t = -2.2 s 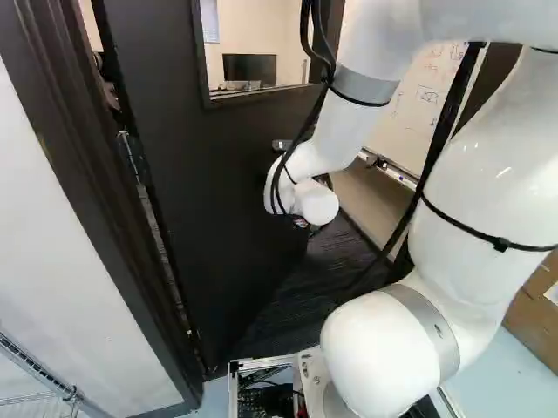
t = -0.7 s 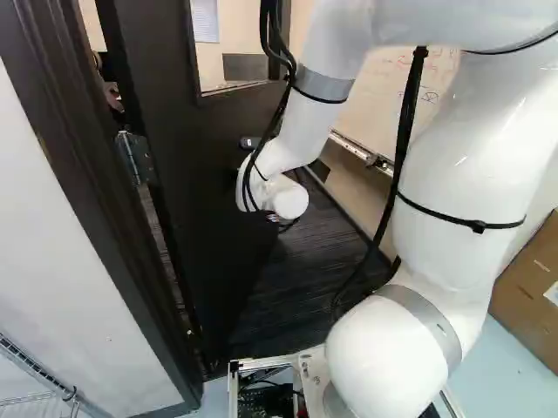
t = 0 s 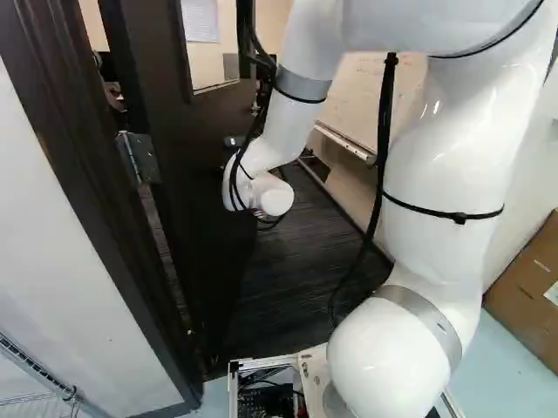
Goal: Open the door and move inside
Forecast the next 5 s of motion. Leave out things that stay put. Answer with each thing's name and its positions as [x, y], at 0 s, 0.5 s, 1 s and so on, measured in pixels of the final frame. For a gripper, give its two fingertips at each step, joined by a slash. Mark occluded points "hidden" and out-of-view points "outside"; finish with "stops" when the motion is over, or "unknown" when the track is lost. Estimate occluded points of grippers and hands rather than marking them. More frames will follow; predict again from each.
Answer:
dark door with window: [195, 159] [186, 158] [177, 157] [174, 157] [171, 157] stops
robot's right gripper: [220, 168]/[255, 165] [209, 167]/[244, 163] [197, 167]/[233, 161] [192, 166]/[227, 160] [193, 166]/[228, 160] [206, 166]/[241, 160] [221, 164]/[255, 160] [226, 165]/[260, 161] [240, 166]/[274, 163] [262, 173]/[298, 170] [280, 183]/[317, 180]

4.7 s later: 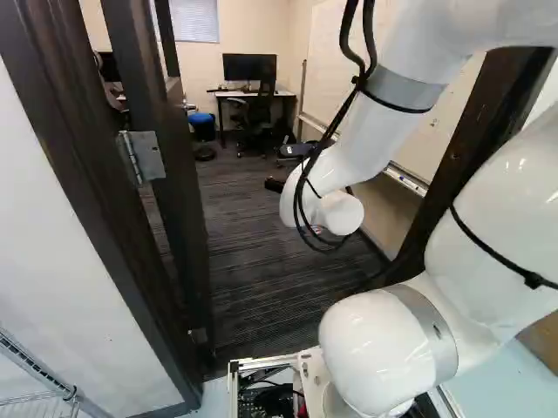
dark door with window: [167, 157] [167, 157] [167, 157] [167, 157] [165, 159] [156, 168] [138, 184] [126, 199] [113, 211] [100, 222] [91, 231]
robot's right gripper: [271, 177]/[306, 175] [284, 186]/[321, 184] [289, 189]/[326, 188] stops

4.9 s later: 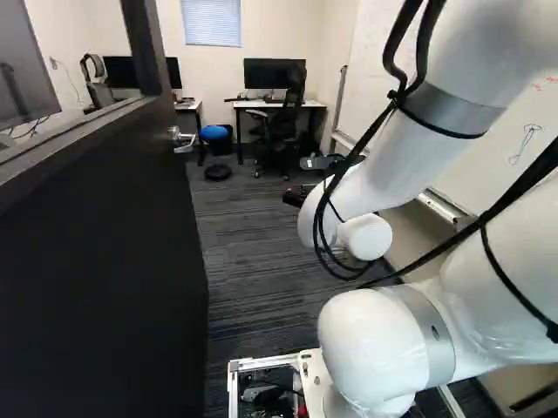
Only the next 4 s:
dark door with window: [92, 230] [86, 237] [77, 248] [67, 270] [57, 292] [47, 325] [37, 374] [33, 381] [30, 387]

